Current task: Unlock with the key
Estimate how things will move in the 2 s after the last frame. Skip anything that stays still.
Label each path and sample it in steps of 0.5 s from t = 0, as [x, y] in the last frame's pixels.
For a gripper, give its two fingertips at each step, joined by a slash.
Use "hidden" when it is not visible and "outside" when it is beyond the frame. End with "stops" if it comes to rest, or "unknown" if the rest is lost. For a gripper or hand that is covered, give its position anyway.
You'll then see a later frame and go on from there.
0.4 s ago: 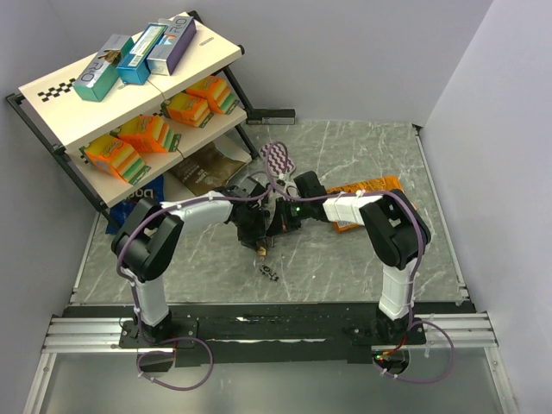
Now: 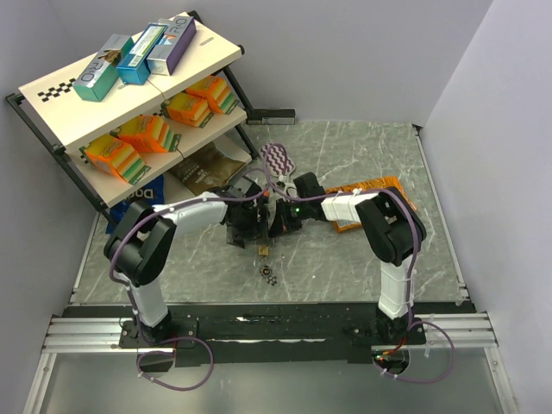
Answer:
robot's left gripper: [244, 246]/[267, 244] [231, 237]/[258, 235] [216, 209]/[242, 201] [193, 182]/[220, 171] [192, 179]/[219, 169]
robot's right gripper: [270, 235]/[270, 235] [266, 231]/[275, 230] [289, 209]/[303, 208] [312, 187]/[329, 183] [320, 195]/[338, 191]

